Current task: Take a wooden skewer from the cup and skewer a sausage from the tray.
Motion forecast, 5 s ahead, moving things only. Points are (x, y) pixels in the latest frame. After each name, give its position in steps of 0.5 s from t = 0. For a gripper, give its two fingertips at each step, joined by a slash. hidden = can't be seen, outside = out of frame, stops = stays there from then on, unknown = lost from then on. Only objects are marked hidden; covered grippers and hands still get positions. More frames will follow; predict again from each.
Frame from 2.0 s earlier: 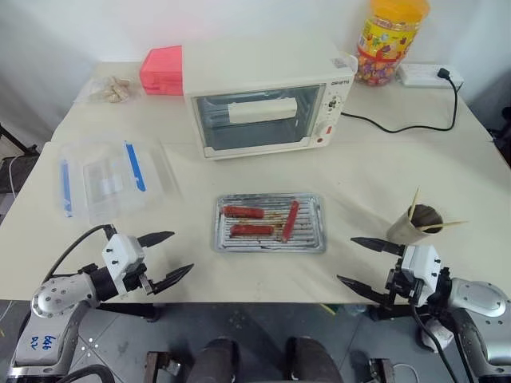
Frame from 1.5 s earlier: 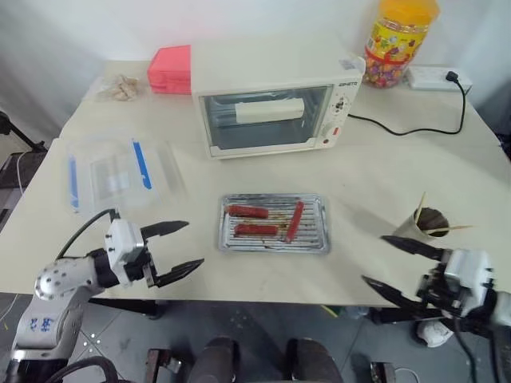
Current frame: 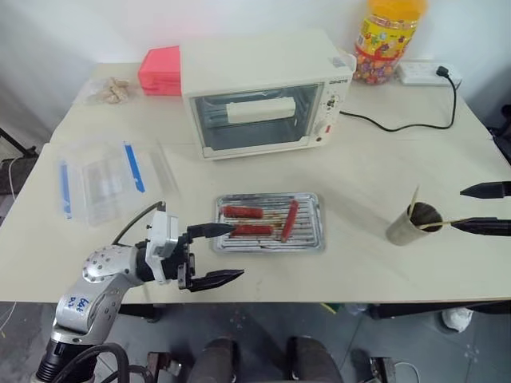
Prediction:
wooden skewer: (434, 225) (436, 226) (425, 227) (415, 229) (415, 229) (414, 229) (413, 228) (411, 227) (410, 225) stops
wooden skewer: (411, 209) (413, 210) (411, 208) (411, 208) (411, 208) (411, 208) (411, 208) (411, 208) (411, 208) (411, 208) (421, 213)
right gripper: (460, 192)/(450, 224) (446, 211)/(443, 229) (446, 213)/(445, 223) (452, 207)/(450, 219) (444, 201)/(440, 231) (423, 212)/(421, 243) (421, 217)/(419, 235) (418, 221)/(418, 227) (417, 221)/(419, 229) (412, 216)/(412, 222) (414, 217)/(415, 221)

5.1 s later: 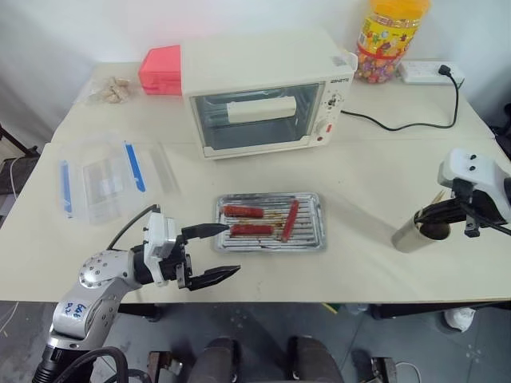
wooden skewer: (412, 223) (434, 182) (381, 176) (302, 194) (285, 184) (283, 183) (286, 180) (280, 175) (237, 185) (176, 216) (176, 225)
wooden skewer: (424, 214) (414, 205) hidden hidden hidden hidden hidden hidden hidden hidden hidden
metal cup: (420, 233) (417, 225) (419, 228) (421, 233) (418, 234) (419, 235) (419, 235) (420, 235) (421, 235) (416, 232) (399, 214)
left gripper: (229, 227)/(240, 266) (228, 227)/(239, 266) (222, 211)/(235, 249) (220, 195)/(236, 231) (248, 180)/(267, 211) (267, 167)/(284, 191) (274, 176)/(283, 188) (271, 182)/(276, 185) (228, 190)/(233, 194) (174, 217)/(177, 221) (178, 223)/(181, 227)
right gripper: (415, 217)/(416, 221) (446, 161)/(446, 165) (393, 158)/(394, 162) (319, 176)/(319, 180) (303, 165)/(304, 169) (299, 165)/(299, 169) (298, 164)/(299, 168) (303, 164)/(303, 171) (318, 185)/(316, 205) (328, 209)/(326, 246) (297, 199)/(307, 235)

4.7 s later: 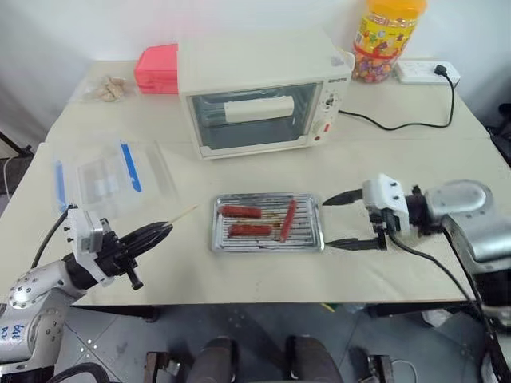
wooden skewer: (164, 225) (184, 224) (184, 225) (184, 225) (185, 225) (205, 235) (242, 249) (254, 248) (258, 248) (262, 245) (276, 239)
metal cup: (411, 229) (391, 204) (382, 200) (373, 196) (369, 191) (370, 187) (370, 186) (373, 187) stops
red sausage: (288, 220) (285, 220) (285, 221) (286, 223) (288, 219) (306, 222) (322, 238) (316, 239) (314, 240) (310, 238) (312, 234)
left gripper: (170, 223)/(173, 227) (184, 223)/(187, 227) (184, 224)/(187, 228) (184, 225)/(187, 229) (185, 225)/(187, 229) (205, 234)/(207, 238) (240, 246)/(242, 252) (253, 246)/(255, 251) (257, 246)/(258, 251) (262, 242)/(263, 248) (276, 236)/(278, 241)
right gripper: (322, 204)/(324, 243) (280, 195)/(296, 229) (282, 201)/(296, 225) (284, 207)/(296, 221) (288, 209)/(297, 216) (306, 218)/(311, 224) (323, 234)/(325, 242) (317, 235)/(320, 244) (316, 235)/(318, 244) (311, 232)/(313, 242) (313, 229)/(315, 238)

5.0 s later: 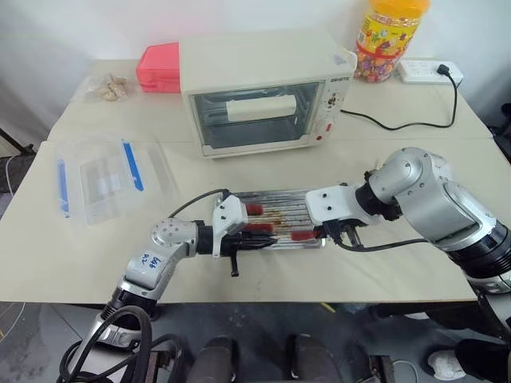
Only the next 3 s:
wooden skewer: (276, 239) (276, 245) (229, 232) (85, 207) (65, 196) (81, 191) (87, 190)
red sausage: (312, 234) (313, 242) (268, 217) (99, 172) (74, 166) (91, 171) (93, 175)
left gripper: (276, 236)/(278, 241) (276, 242)/(277, 248) (228, 231)/(230, 237) (84, 208)/(90, 210) (57, 193)/(75, 192) (64, 180)/(97, 177) (74, 160)/(117, 167)
right gripper: (313, 229)/(315, 238) (312, 220)/(321, 247) (312, 199)/(321, 239) (318, 179)/(313, 227) (321, 180)/(311, 229) (323, 186)/(313, 234) (327, 189)/(316, 237)

